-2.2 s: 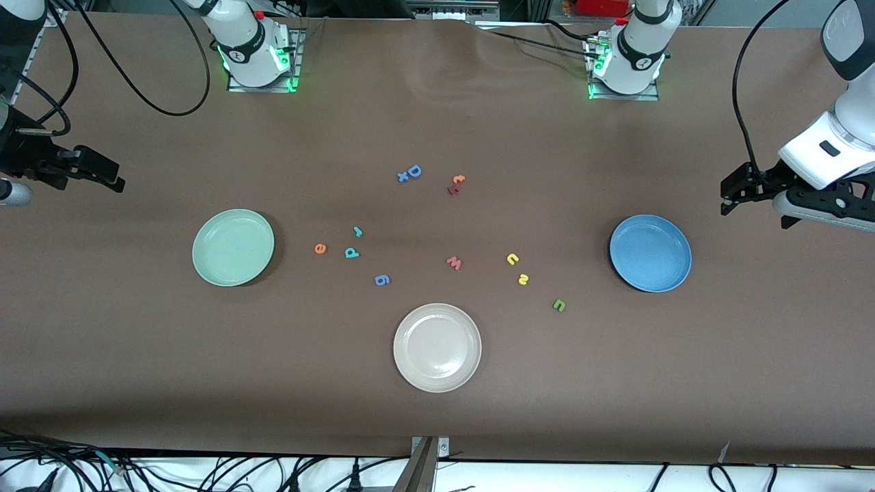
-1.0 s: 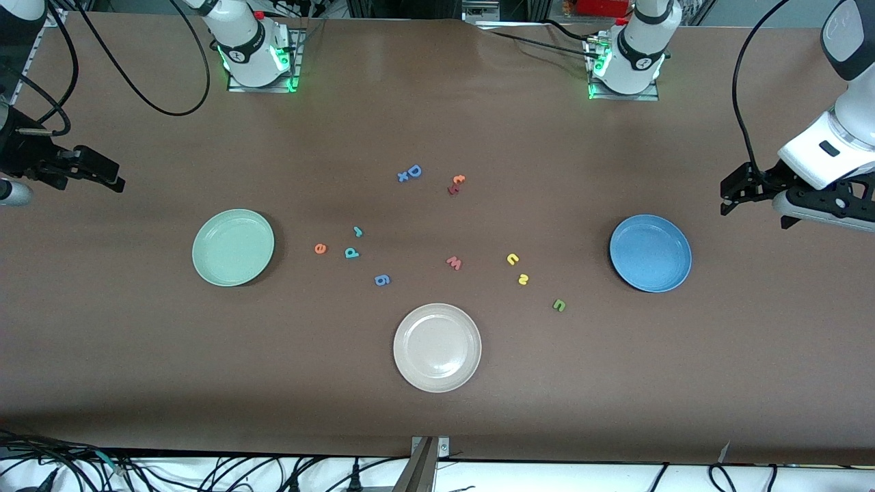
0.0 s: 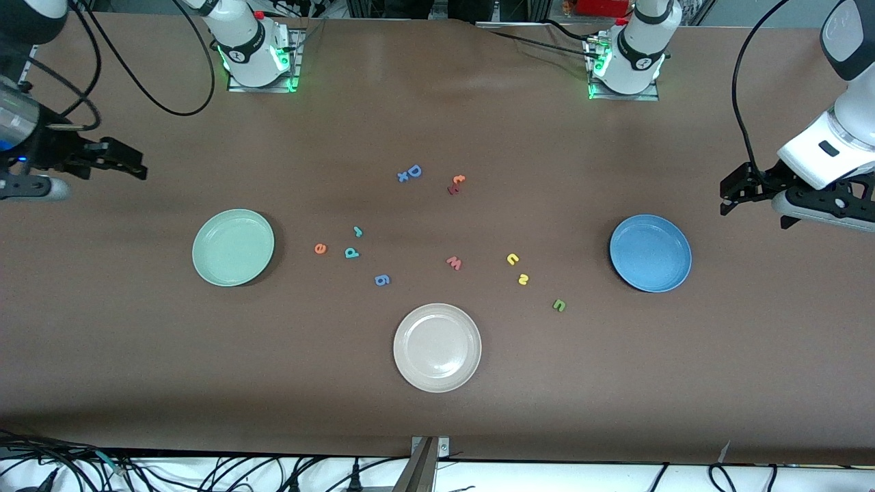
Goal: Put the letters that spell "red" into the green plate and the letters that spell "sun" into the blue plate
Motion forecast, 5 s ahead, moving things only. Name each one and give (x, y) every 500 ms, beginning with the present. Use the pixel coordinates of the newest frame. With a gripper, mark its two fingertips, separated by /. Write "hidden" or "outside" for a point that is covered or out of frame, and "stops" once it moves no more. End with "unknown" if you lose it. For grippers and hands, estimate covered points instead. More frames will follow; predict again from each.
robot's left gripper: (724, 211)/(780, 223) (724, 211)/(780, 223) (723, 211)/(779, 223) (719, 214)/(774, 227) (647, 227)/(695, 245) (582, 252)/(621, 272) (553, 271)/(587, 290) (547, 283)/(576, 299) (554, 294)/(584, 309) (549, 293)/(578, 308) (550, 298)/(577, 312)
robot's right gripper: (91, 175)/(142, 175) (163, 193)/(211, 188) (223, 216)/(268, 216) (290, 224)/(328, 232) (328, 236)/(360, 251) (333, 240)/(358, 258) (339, 245)/(357, 260) (344, 249)/(355, 258) (347, 252)/(354, 258) (319, 259)/(328, 264) (261, 263)/(271, 266)

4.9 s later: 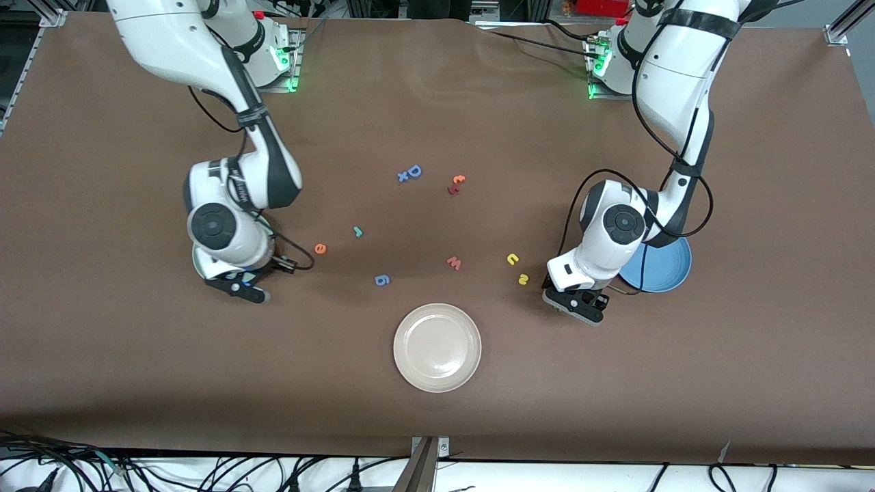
robot's left gripper: (550, 298)/(578, 312) (549, 299)/(574, 313) (549, 301)/(569, 311) (555, 306)/(565, 311) (567, 313)/(577, 318) (608, 302)/(619, 308) (644, 274)/(653, 280) (645, 258)/(658, 266) (631, 267)/(666, 285) (566, 271)/(602, 285) (536, 278)/(569, 289)
robot's right gripper: (271, 263)/(281, 267) (215, 255)/(226, 257) (210, 241)/(221, 243) (216, 239)/(228, 240) (213, 239)/(245, 244) (260, 234)/(295, 246) (294, 240)/(325, 256) (303, 245)/(330, 260) (309, 248)/(329, 259) (313, 248)/(330, 257) (317, 248)/(326, 254)

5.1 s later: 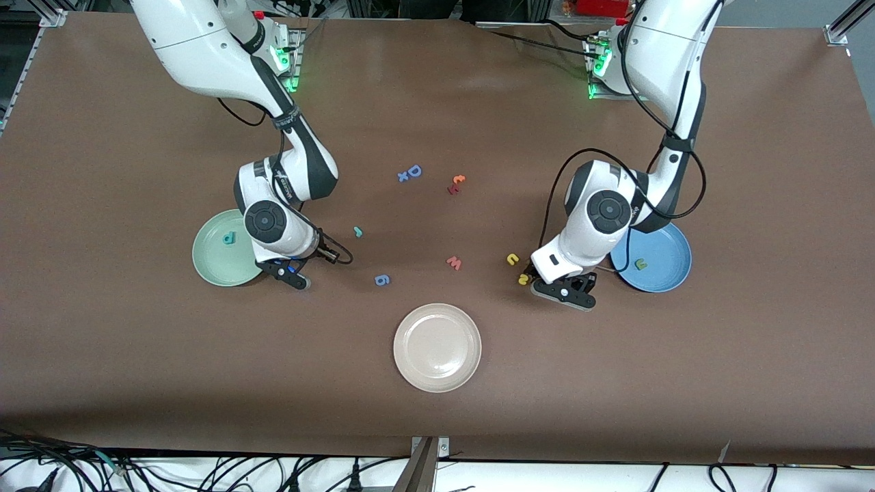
yellow letter s: (522, 279) hidden hidden hidden hidden hidden hidden hidden hidden hidden (638, 236)
robot's left gripper: (533, 279)/(567, 290) (521, 278)/(553, 287) (520, 280)/(550, 290) (519, 281)/(547, 290) (515, 277)/(543, 287) (515, 276)/(539, 285) (521, 280)/(531, 283) (579, 297)/(588, 301) (638, 280)/(646, 285) (644, 257)/(651, 262) (637, 259)/(662, 277)
robot's right gripper: (317, 249)/(326, 254) (302, 250)/(312, 254) (244, 252)/(256, 254) (242, 243)/(254, 245) (250, 238)/(284, 248) (310, 228)/(341, 246) (336, 223)/(358, 247) (343, 224)/(361, 245) (350, 223)/(363, 239) (355, 228)/(362, 236) (344, 229)/(351, 237)

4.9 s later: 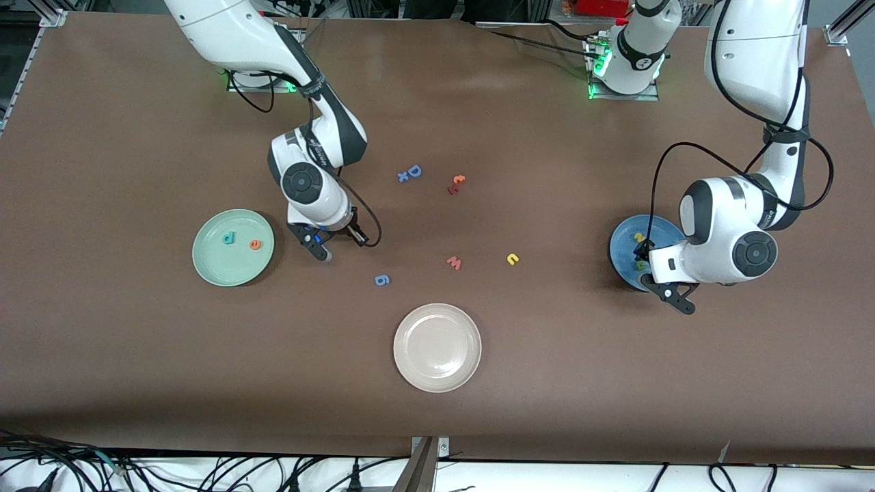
robot's left gripper: (639, 257)/(661, 273) (588, 261)/(624, 275) (531, 263)/(564, 250) (513, 267)/(541, 246) (504, 269)/(530, 249) (503, 265)/(528, 246) (505, 267)/(529, 247) (505, 269)/(527, 252) (503, 263)/(514, 254) (505, 261)/(513, 256) (559, 274)/(569, 272)
robot's right gripper: (350, 229)/(358, 236) (278, 237)/(288, 242) (228, 246)/(239, 249) (221, 253)/(231, 256) (221, 257)/(238, 262) (209, 250)/(244, 258) (172, 227)/(216, 233) (154, 214)/(203, 216) (95, 178)/(145, 183) (79, 165)/(131, 170) (83, 167)/(135, 171)

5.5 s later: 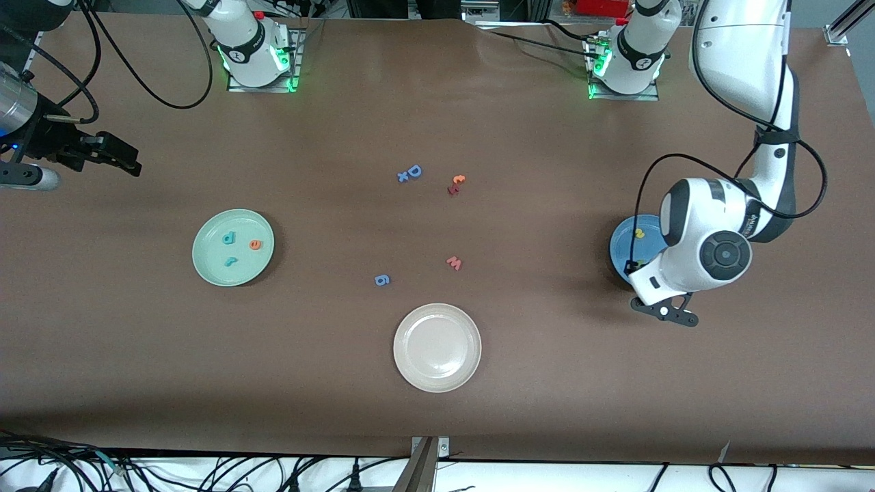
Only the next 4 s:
robot's left gripper: (638, 278)/(649, 281) (637, 253)/(648, 258) (648, 265)/(686, 279) (710, 250)/(764, 270) (715, 251)/(771, 272) (715, 252)/(770, 266) (740, 217)/(796, 223) stops

